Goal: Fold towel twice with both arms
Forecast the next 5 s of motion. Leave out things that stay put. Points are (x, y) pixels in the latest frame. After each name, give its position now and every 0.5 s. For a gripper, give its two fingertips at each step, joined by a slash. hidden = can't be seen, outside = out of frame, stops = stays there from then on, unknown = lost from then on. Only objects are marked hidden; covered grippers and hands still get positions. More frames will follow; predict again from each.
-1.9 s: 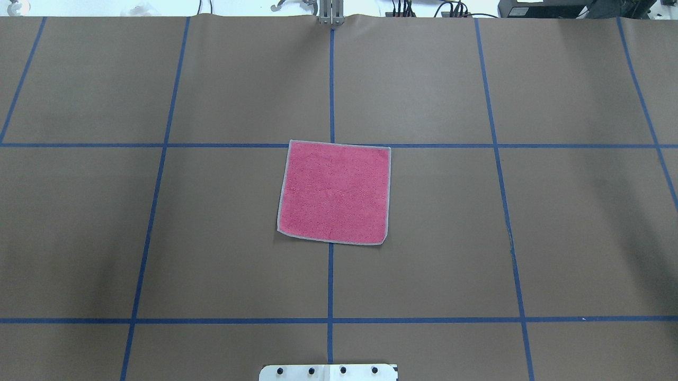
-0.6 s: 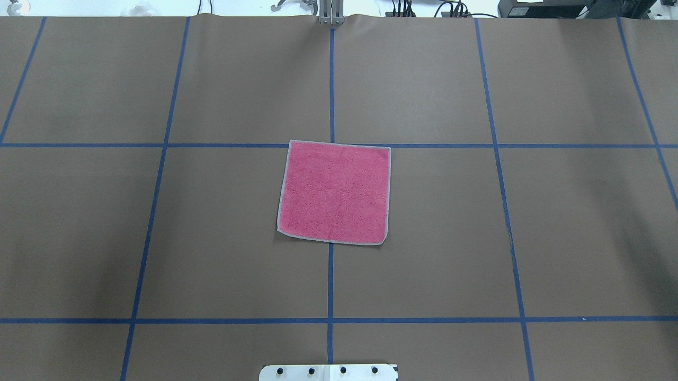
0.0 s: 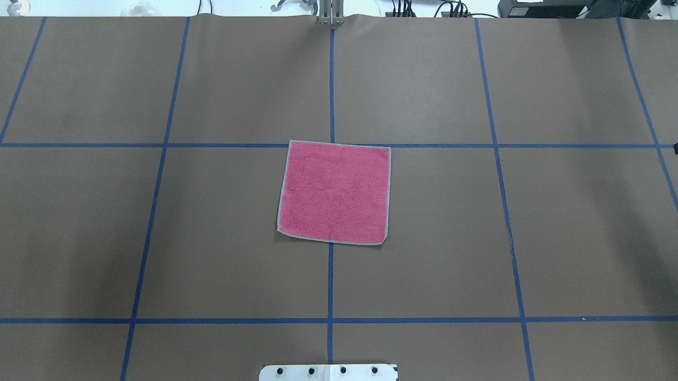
robot's left gripper: outside outside (21, 154)/(62, 140) (117, 167)/(158, 151) (162, 181)/(202, 164) (179, 189)/(219, 172) stops
robot's right gripper: (677, 152)/outside (645, 151)/outside (619, 151)/(656, 155) (546, 142)/(585, 154) (443, 157)/(481, 179) (385, 205)/(419, 232) (371, 226)/(398, 251) (369, 231)/(392, 254) (370, 234)/(388, 252) (375, 237)/(387, 248) (383, 239)/(383, 239)

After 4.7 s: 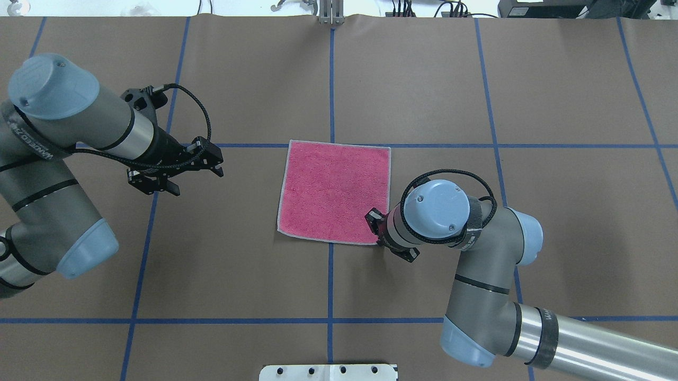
pink and grey towel: (335, 192) (337, 192) (340, 193) (341, 195) (341, 195) (341, 195) (341, 195) (342, 198) (342, 203) (340, 207) (340, 198)
robot's left gripper: (180, 191)/(220, 174) (184, 195)/(224, 177) (228, 232)/(266, 213) (264, 234)/(297, 219) (272, 238)/(300, 225) (278, 244)/(298, 235) (288, 240)/(289, 240) (292, 239)/(292, 239) (297, 240)/(297, 240) (290, 244)/(290, 244) (289, 226)/(289, 226)
robot's right gripper: (381, 241)/(382, 243) (384, 237)/(384, 237) (392, 238)/(392, 238) (393, 238)/(393, 238) (393, 238)/(393, 239) (393, 239)/(393, 239) (393, 239)/(393, 239) (393, 238)/(393, 238) (395, 239)/(395, 239) (395, 241)/(395, 241) (398, 214)/(398, 214)

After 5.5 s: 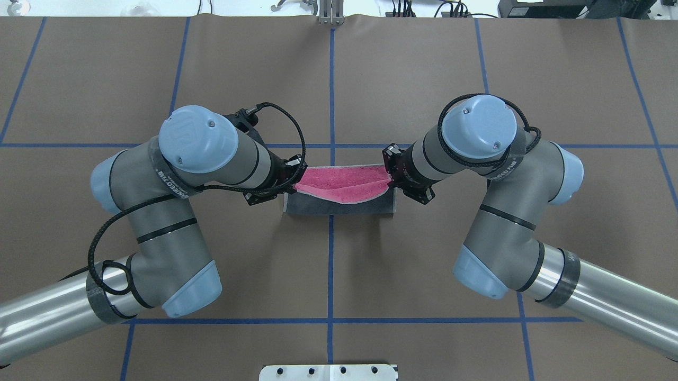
robot's left gripper: (292, 189)/(292, 189) (288, 175)/(288, 175) (288, 168)/(288, 168) (287, 169)/(287, 169) (277, 174)/(295, 161) (268, 171)/(299, 148) stops
robot's right gripper: (393, 185)/(393, 185) (388, 179)/(388, 179) (381, 172)/(381, 172) (381, 164)/(381, 164) (377, 152)/(387, 166) (371, 141)/(392, 173) (374, 168)/(395, 201) (373, 181)/(394, 211) (376, 183)/(393, 209) (381, 187)/(393, 205) (384, 188)/(390, 198)

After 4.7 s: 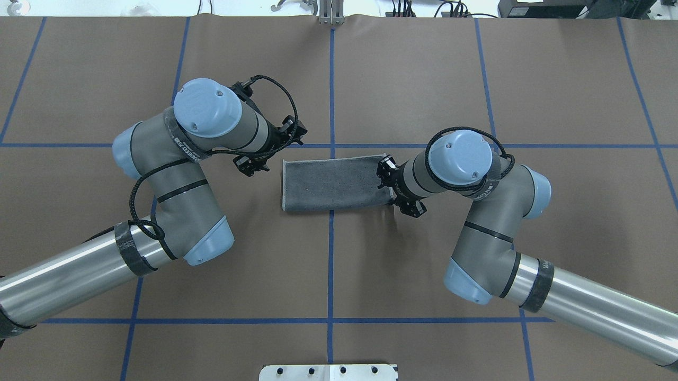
pink and grey towel: (338, 184) (340, 184) (342, 185) (341, 203) (336, 233) (340, 243) stops
robot's left gripper: (267, 166)/(298, 143) (268, 166)/(299, 142) (268, 166)/(299, 142) (270, 164)/(301, 140) (271, 165)/(302, 141) (271, 172)/(302, 148) (276, 190)/(303, 173) (283, 203)/(303, 194) (285, 207)/(301, 200) (293, 204)/(298, 203) (299, 199)/(299, 199)
robot's right gripper: (382, 187)/(392, 202) (387, 191)/(388, 192) (397, 197)/(397, 198) (377, 238)/(378, 239) (353, 272)/(354, 273) (351, 245)/(365, 274) (363, 204)/(384, 243) (368, 195)/(391, 233) stops

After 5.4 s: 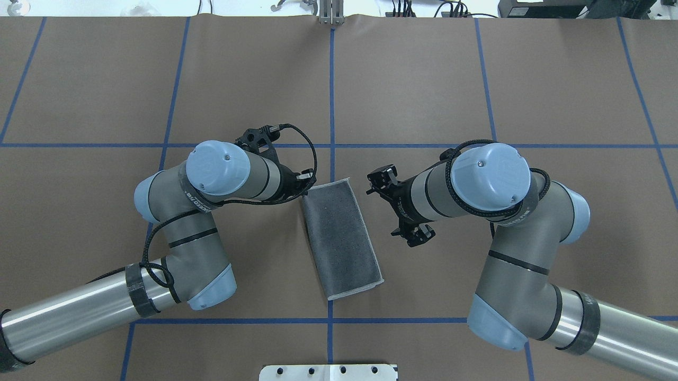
pink and grey towel: (341, 239) (340, 216) (340, 206) stops
robot's left gripper: (308, 184)/(308, 184) (325, 159)/(325, 159) (318, 154)/(334, 146) (277, 194)/(307, 174) (291, 227)/(311, 212) (295, 252)/(322, 233) (306, 250)/(320, 240) (304, 251)/(318, 242) (305, 253)/(318, 244) (308, 252)/(317, 246) (311, 250)/(314, 248)
robot's right gripper: (373, 192)/(396, 229) (386, 184)/(409, 220) (390, 180)/(414, 216) (402, 170)/(427, 205) (420, 163)/(445, 198) stops

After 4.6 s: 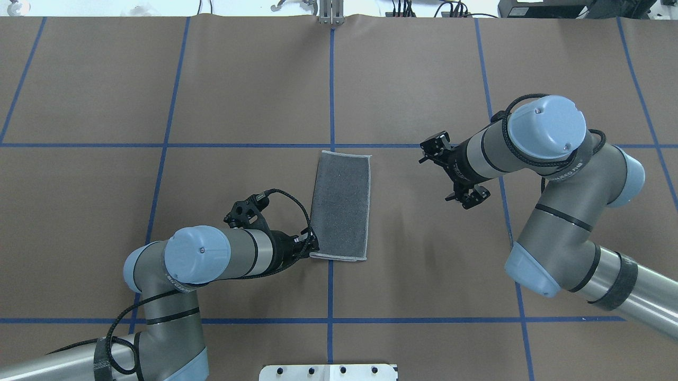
pink and grey towel: (340, 206) (341, 207) (343, 209) (345, 202) (346, 186) (344, 172) (342, 163) stops
robot's left gripper: (308, 252)/(317, 246) (313, 249)/(313, 249) (319, 249)/(319, 248) (327, 226)/(327, 226) (338, 176)/(338, 176) (339, 141)/(340, 140) (337, 131)/(337, 130) (334, 122)/(352, 103) (315, 120)/(341, 89) (291, 132)/(317, 101) (302, 146)/(327, 117)
robot's right gripper: (424, 162)/(448, 196) (424, 162)/(448, 196) (427, 163)/(451, 197) (436, 162)/(461, 196) (448, 159)/(474, 191) (449, 159)/(476, 191) (451, 158)/(478, 190) (450, 157)/(476, 189) (433, 150)/(459, 182) (400, 140)/(423, 173) (378, 133)/(397, 167)

